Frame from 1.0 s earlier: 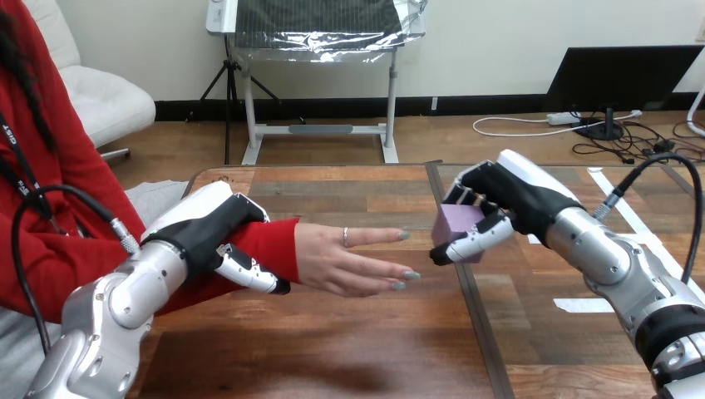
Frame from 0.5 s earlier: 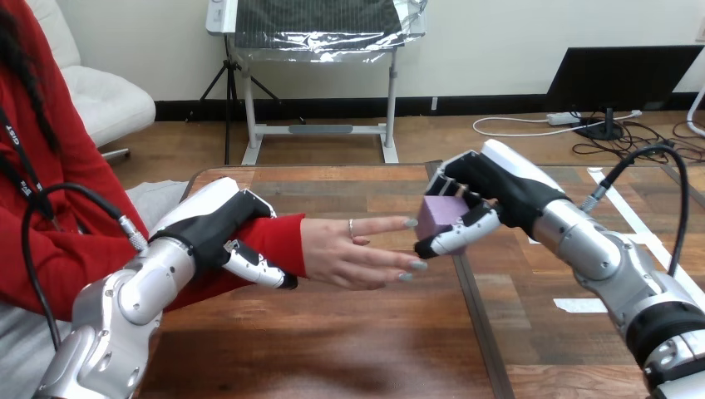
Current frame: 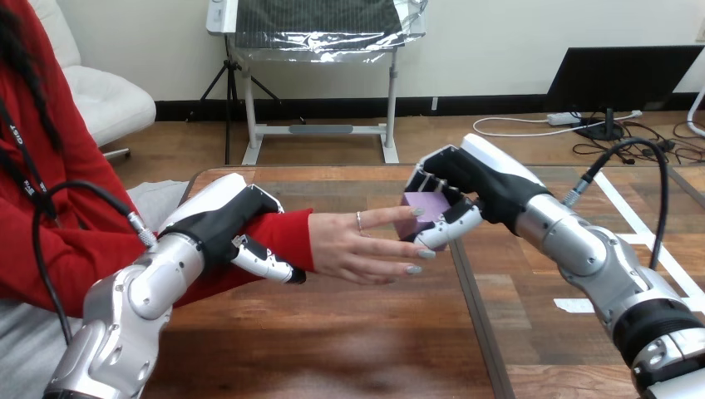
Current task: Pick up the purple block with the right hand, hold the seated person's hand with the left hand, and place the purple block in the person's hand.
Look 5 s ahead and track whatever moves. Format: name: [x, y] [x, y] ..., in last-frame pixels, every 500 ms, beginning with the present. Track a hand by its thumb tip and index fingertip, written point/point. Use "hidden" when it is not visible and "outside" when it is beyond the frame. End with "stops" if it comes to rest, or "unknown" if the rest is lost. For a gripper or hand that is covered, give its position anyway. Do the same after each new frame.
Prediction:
purple block: [423, 219] [410, 215] [396, 211] [385, 207] [383, 209] [382, 209] [384, 204] [392, 192] [407, 192] [406, 203] [380, 217]
left robot hand: [302, 277]/[283, 217] [306, 274]/[286, 214] [310, 270]/[289, 210] [313, 268]/[291, 207] [311, 269]/[291, 208] [311, 267]/[291, 207] [314, 261]/[295, 201] [322, 244]/[297, 187] [344, 214]/[316, 171] [374, 179]/[351, 143] [378, 173]/[359, 136]
right robot hand: [405, 244]/[403, 198] [395, 240]/[389, 195] [385, 236]/[374, 192] [376, 233]/[362, 190] [373, 235]/[360, 192] [372, 235]/[358, 192] [375, 231]/[358, 189] [383, 222]/[365, 176] [384, 211]/[382, 157] [382, 214]/[383, 168] [381, 223]/[374, 185]
person's hand: [384, 225]/[423, 211] [380, 217]/[418, 205] [376, 210]/[414, 199] [372, 204]/[409, 194] [370, 206]/[406, 196] [368, 205]/[405, 196] [370, 199]/[407, 190] [378, 182]/[415, 179] [396, 172]/[439, 145] [393, 182]/[437, 155] [365, 199]/[400, 190]

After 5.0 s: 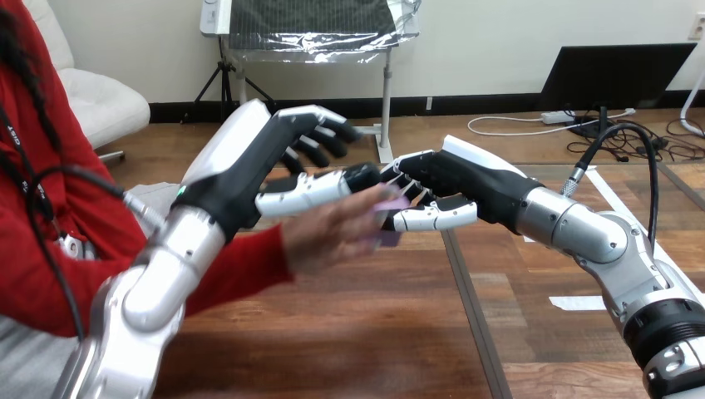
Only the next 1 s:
purple block: [380, 217] [334, 249] [253, 255]
left robot hand: [378, 173]/[359, 136] [351, 211]/[333, 180] [336, 242]/[318, 211]
right robot hand: [381, 223]/[374, 185] [378, 226]/[368, 199] [379, 233]/[369, 208]
person's hand: [365, 199]/[400, 190] [319, 230]/[351, 247] [241, 237]/[270, 255]

